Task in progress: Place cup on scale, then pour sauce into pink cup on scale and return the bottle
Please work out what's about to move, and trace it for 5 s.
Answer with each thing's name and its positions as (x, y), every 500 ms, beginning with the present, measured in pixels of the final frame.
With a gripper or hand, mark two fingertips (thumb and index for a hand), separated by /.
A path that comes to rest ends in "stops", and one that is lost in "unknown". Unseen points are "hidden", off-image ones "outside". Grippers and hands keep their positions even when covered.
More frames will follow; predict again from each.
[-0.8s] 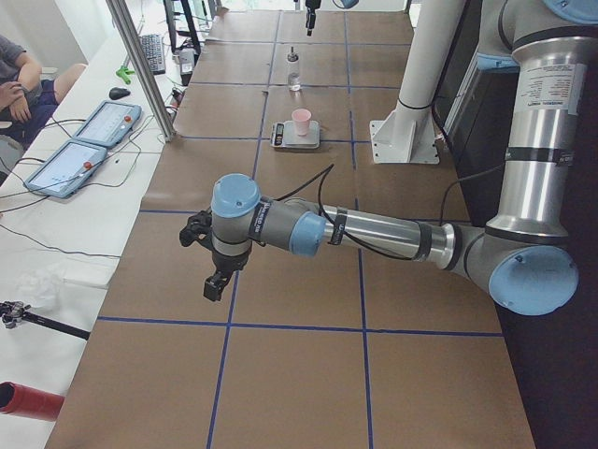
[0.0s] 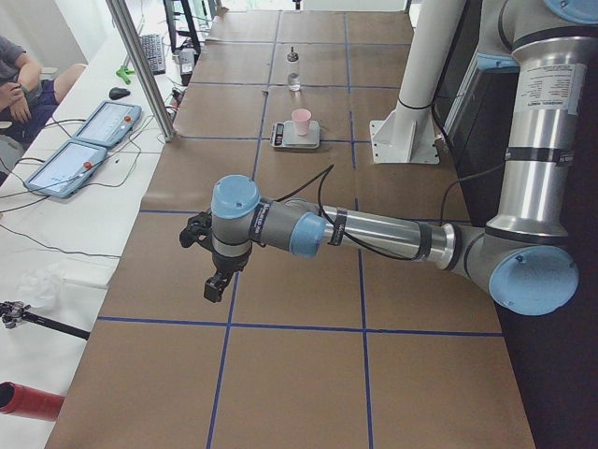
human hand on the left: (19, 84)/(24, 92) (19, 84)/(24, 91) (19, 83)/(24, 90) (19, 82)/(24, 90) (19, 83)/(24, 91) (22, 88)/(27, 95) (36, 106)/(40, 113) (38, 117)/(41, 123) (29, 121)/(31, 127) (20, 124)/(22, 132) (22, 122)/(25, 129)
human hand on the right: (13, 115)/(21, 122) (13, 115)/(21, 122) (13, 115)/(21, 122) (13, 115)/(21, 122) (13, 115)/(21, 122) (17, 112)/(25, 119) (36, 100)/(43, 107) (46, 92)/(53, 98) (49, 87)/(55, 92) (51, 82)/(58, 86) (56, 81)/(61, 86)
robot's left gripper: (218, 299)/(239, 272) (227, 311)/(246, 282) (239, 322)/(257, 292) (245, 327)/(262, 296) (245, 327)/(262, 296) (246, 327)/(260, 296) (247, 325)/(257, 293) (256, 328)/(263, 294) (254, 327)/(261, 293) (252, 324)/(260, 291) (251, 323)/(259, 289)

